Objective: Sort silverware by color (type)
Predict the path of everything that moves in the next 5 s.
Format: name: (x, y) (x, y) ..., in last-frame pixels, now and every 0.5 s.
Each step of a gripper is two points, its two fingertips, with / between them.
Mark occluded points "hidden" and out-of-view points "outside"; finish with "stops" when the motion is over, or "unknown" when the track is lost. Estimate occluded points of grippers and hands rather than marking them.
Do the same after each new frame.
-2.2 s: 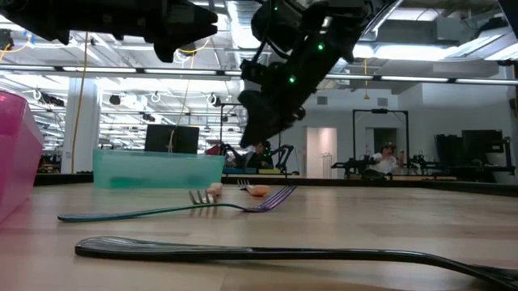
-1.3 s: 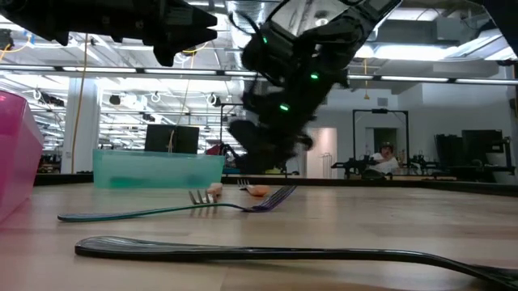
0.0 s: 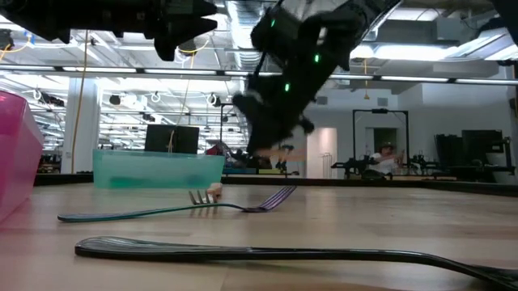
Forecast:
orange-handled fork: (270, 154) (264, 65) (245, 7) (245, 7) (236, 8) (236, 8) (226, 10) (215, 12) (193, 15) (126, 23) (66, 31)
robot's left gripper: (218, 27)/(218, 14) (218, 20)/(218, 7) (218, 12)/outside outside outside outside outside outside (210, 4)/(210, 0) (154, 6)/(150, 4) (72, 39)/(61, 36)
robot's right gripper: (250, 160)/(254, 160) (245, 60)/(248, 62) outside outside outside outside outside outside outside outside outside

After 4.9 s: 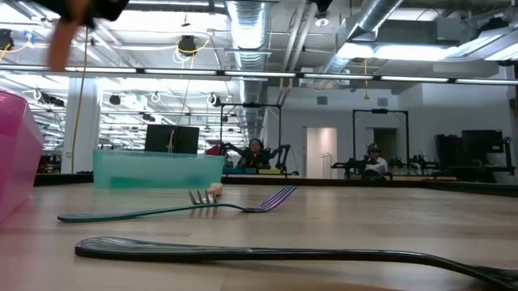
robot's left gripper: (104, 18)/(96, 15) outside outside outside outside outside (16, 71)/outside (174, 59)/(150, 59) (206, 119)/(181, 122) (224, 125)/(218, 121) (220, 124)/(224, 113)
robot's right gripper: outside outside outside outside outside outside outside/(286, 6) (289, 5)/(288, 16) (300, 25)/(298, 35) (302, 32)/(301, 42) (309, 42)/(307, 51)

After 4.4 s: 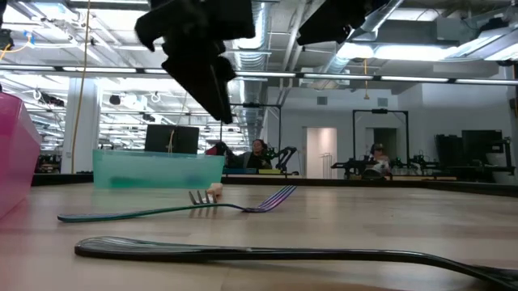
orange-handled fork: (210, 195) (210, 195) (210, 195) (210, 195) (210, 195) (209, 189) (205, 182) (201, 189) (197, 195) stops
iridescent metal fork: (180, 209) (180, 209) (180, 209) (180, 209) (180, 209) (181, 209) (185, 208) (191, 206) (203, 190) (235, 119) (224, 110)
robot's left gripper: (226, 124)/(216, 123) (221, 123)/(224, 112) (218, 121)/(222, 112) (210, 109)/(213, 102) (194, 139)/(195, 135) (190, 184)/(191, 190) (190, 213)/(190, 223) (185, 221)/(185, 222) (197, 200)/(197, 200) (231, 124)/(231, 124) (217, 115)/(217, 115)
robot's right gripper: (302, 32)/(301, 41) (309, 42)/(307, 51) (303, 37)/(302, 46) (302, 37)/(303, 48) (303, 32)/(304, 45) (309, 31)/(309, 45) (310, 33)/(310, 47) (310, 33)/(310, 47) (310, 33)/(310, 47) (311, 34)/(310, 47) (318, 43)/(317, 55)

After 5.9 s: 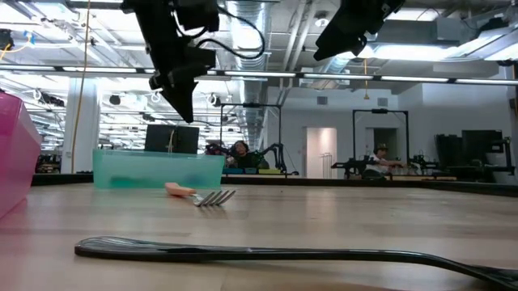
iridescent metal fork: (186, 121) (173, 140) (160, 158) (156, 171) (154, 179) stops
robot's left gripper: (189, 123)/(189, 123) (176, 132)/(176, 132) (163, 158)/(163, 158) (152, 171)/(152, 171) (149, 181)/(149, 181) (147, 181)/(150, 184) (156, 153)/(161, 155) (172, 110)/(176, 107) (182, 94)/(184, 89) (182, 91)/(184, 85) (181, 86)/(182, 79)
robot's right gripper: (319, 44)/(318, 56) (321, 46)/(319, 58) (325, 50)/(323, 62) (324, 50)/(323, 62) (324, 50)/(323, 62) (324, 50)/(323, 62) (324, 50)/(323, 62) (324, 38)/(321, 52) (297, 13)/(291, 35) (260, 24)/(258, 47) (247, 34)/(252, 61)

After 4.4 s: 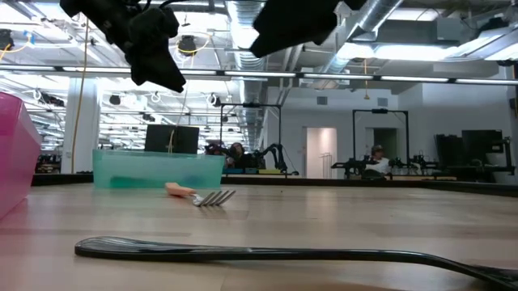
black metal fork: (308, 255) (308, 255) (308, 255) (308, 255) (308, 255) (310, 255) (313, 255) (313, 213) (312, 171) (312, 129) hidden
robot's right gripper: (269, 28)/(266, 49) (240, 37)/(245, 64) (286, 65)/(286, 82) (299, 80)/(296, 94) (321, 147)/(307, 145) (328, 210)/(311, 189) (322, 259)/(311, 229) (313, 253)/(312, 249) (284, 206)/(284, 205) (266, 126)/(266, 126) (309, 50)/(309, 50)

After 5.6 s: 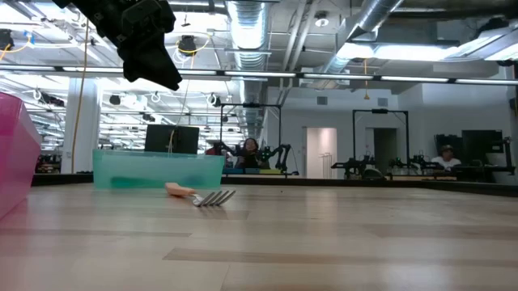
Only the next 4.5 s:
robot's left gripper: (177, 89)/(179, 83) (178, 89)/(180, 83) (178, 89)/(181, 84) (178, 89)/(181, 84) (178, 89)/(181, 84) (178, 89)/(181, 84) (178, 89)/(181, 84) (178, 89)/(180, 83) (173, 75)/(162, 66) (184, 83)/(167, 78)
robot's right gripper: (487, 14)/(485, 15) outside outside outside outside outside outside outside outside outside

